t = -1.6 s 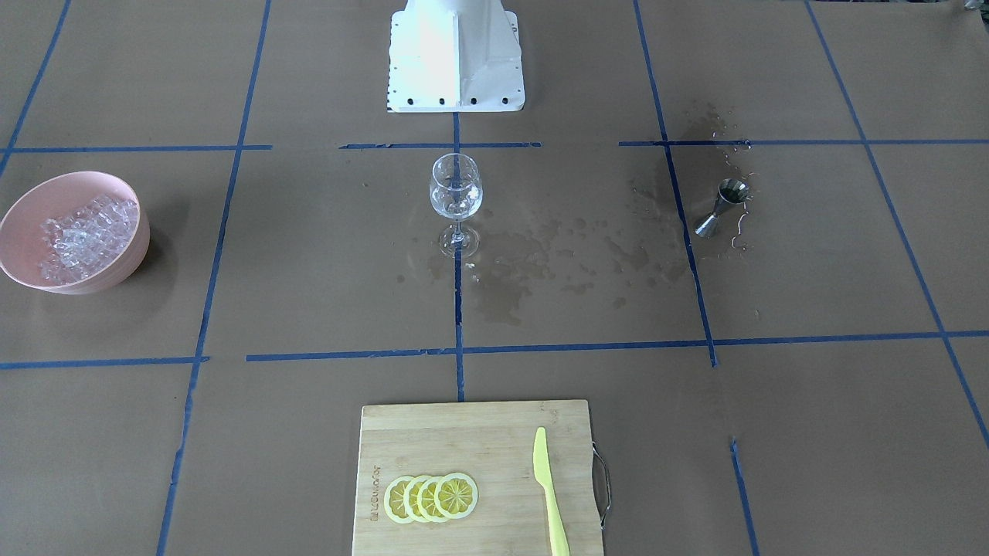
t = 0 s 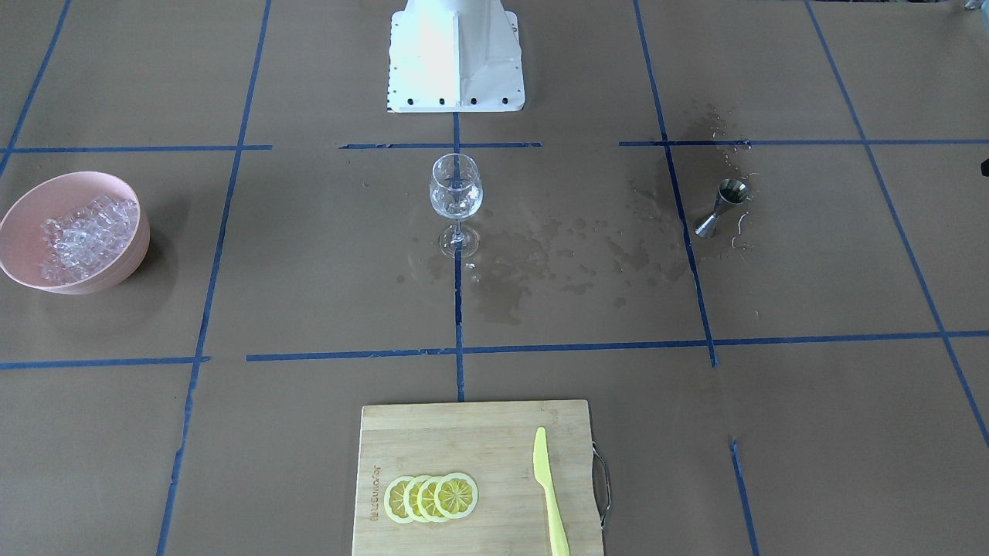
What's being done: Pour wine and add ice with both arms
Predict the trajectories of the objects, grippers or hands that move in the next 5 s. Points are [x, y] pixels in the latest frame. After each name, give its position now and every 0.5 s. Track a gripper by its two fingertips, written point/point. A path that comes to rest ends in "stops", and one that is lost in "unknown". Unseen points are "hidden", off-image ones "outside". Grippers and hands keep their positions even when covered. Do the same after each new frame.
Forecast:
robot's left gripper: outside/[987, 168] outside/[940, 184] [869, 228]/[816, 196] [774, 190]/[718, 170] [750, 168]/[698, 160] [739, 157]/[688, 154] [744, 175]/[695, 175] [714, 192]/[670, 192] [729, 199]/[683, 199] [740, 204]/[691, 206] [755, 219]/[707, 224]

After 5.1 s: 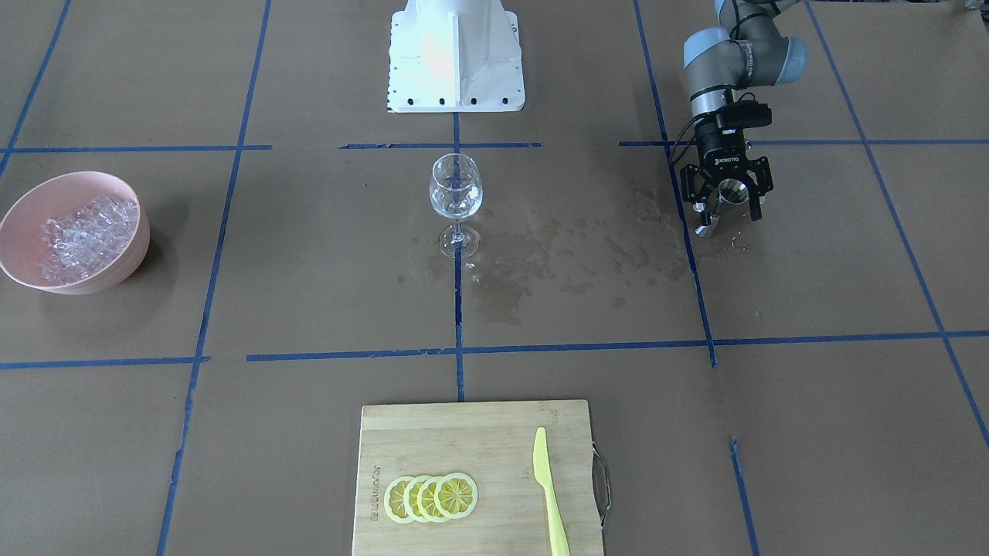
steel jigger: [722, 207] [723, 206] [724, 205] [712, 196] [683, 178] [655, 160] [619, 148] [573, 148] [534, 152] [514, 154] [511, 154]
robot's left gripper: [756, 220]/[708, 226] [750, 225]/[709, 229] [739, 228]/[713, 231] [728, 225]/[717, 225] [728, 206]/[715, 204] [685, 189]/[671, 187] [620, 175]/[605, 174] [564, 176]/[550, 177] [530, 180]/[517, 183] [519, 183]/[509, 186] [514, 181]/[507, 186]

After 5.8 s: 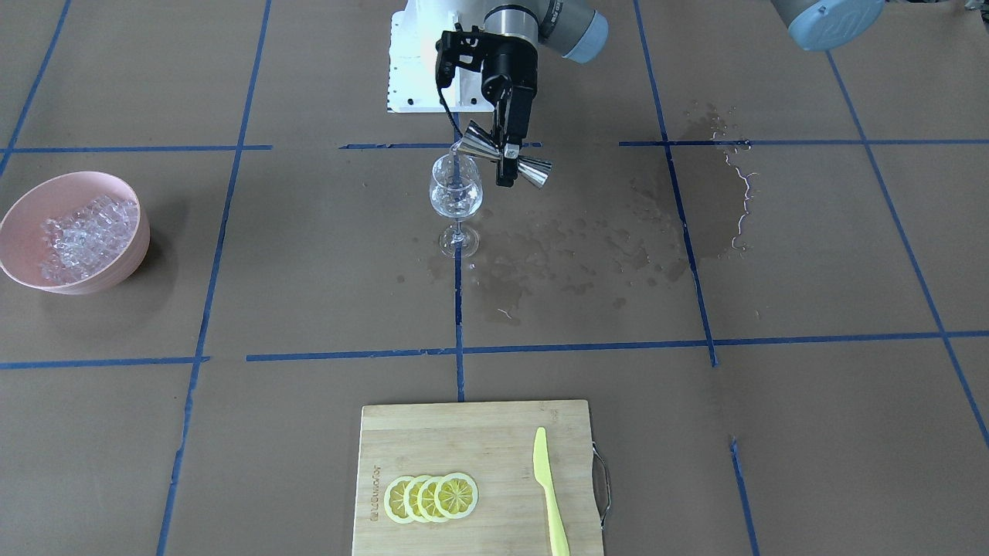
steel jigger: [505, 154] [503, 152] [501, 149] [563, 151] [648, 156] [729, 157] [794, 146] [768, 133] [769, 135] [772, 137] [809, 141]
robot's left gripper: [511, 178]/[508, 185] [516, 173]/[515, 181] [506, 167]/[509, 175] [524, 155]/[523, 165] [623, 169]/[616, 178] [744, 176]/[735, 184] [809, 163]/[798, 172] [784, 155]/[768, 160] [737, 147]/[722, 151] [765, 159]/[752, 164] [854, 155]/[841, 161]

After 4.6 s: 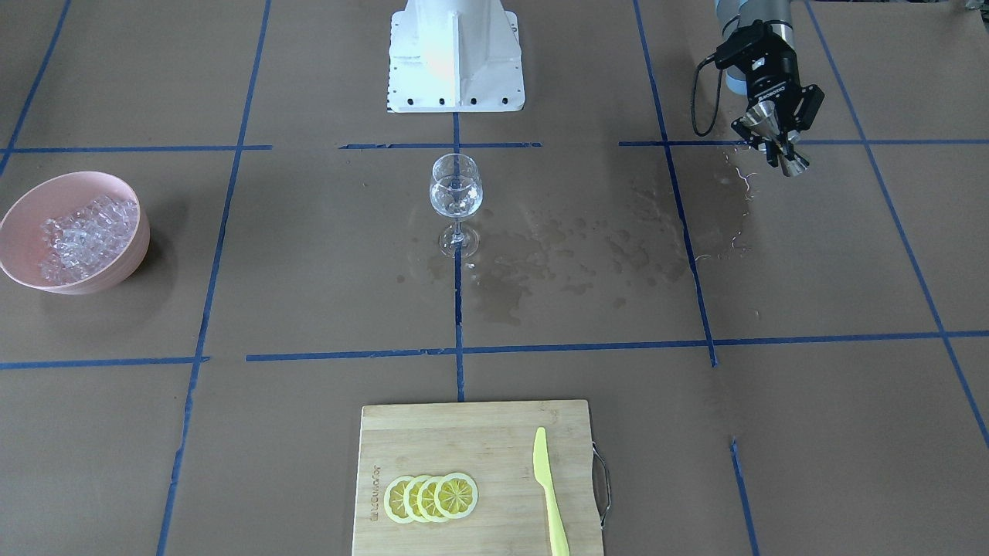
steel jigger: [773, 137] [825, 142] [877, 147] [854, 138] [805, 124] [758, 107] [722, 89] [702, 78] [716, 92] [728, 106] [735, 115]
robot's left gripper: [786, 159]/[773, 164] [876, 156]/[862, 162] [900, 165]/[888, 170] [900, 163]/[893, 170] [825, 153]/[814, 157] [775, 133]/[763, 134] [717, 114]/[706, 114] [703, 105]/[692, 105] [717, 121]/[705, 121] [726, 134]/[715, 134] [736, 143]/[725, 143]

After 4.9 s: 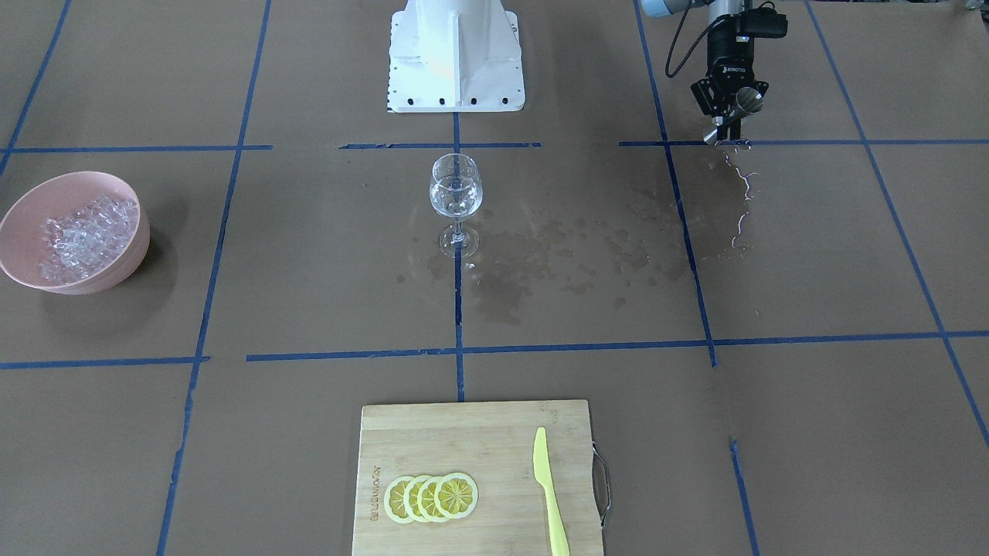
steel jigger: [734, 114] [738, 121] [733, 125] [727, 128] stops
robot's left gripper: [734, 141]/[723, 141] [740, 149]/[730, 150] [730, 151]/[720, 151] [728, 153]/[718, 153] [727, 153]/[712, 154] [736, 138]/[690, 138] [732, 127]/[683, 127] [738, 127]/[689, 129] [750, 127]/[701, 129] [773, 128]/[723, 132] [795, 131]/[744, 137]

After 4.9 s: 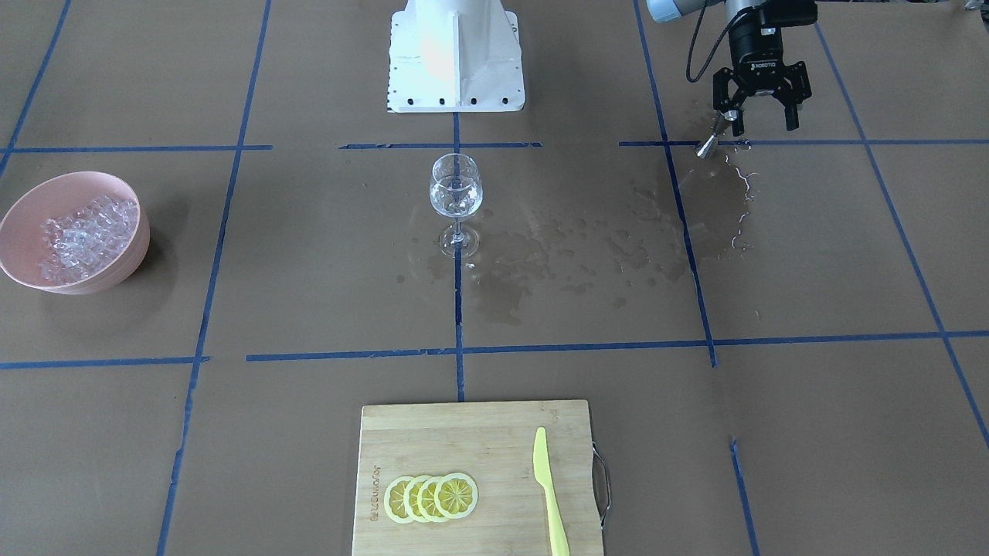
robot's left gripper: [791, 130]/[741, 136] [791, 134]/[742, 140] [755, 106]/[702, 111] [780, 90]/[726, 94] [889, 37]/[838, 40] outside outside outside outside outside outside

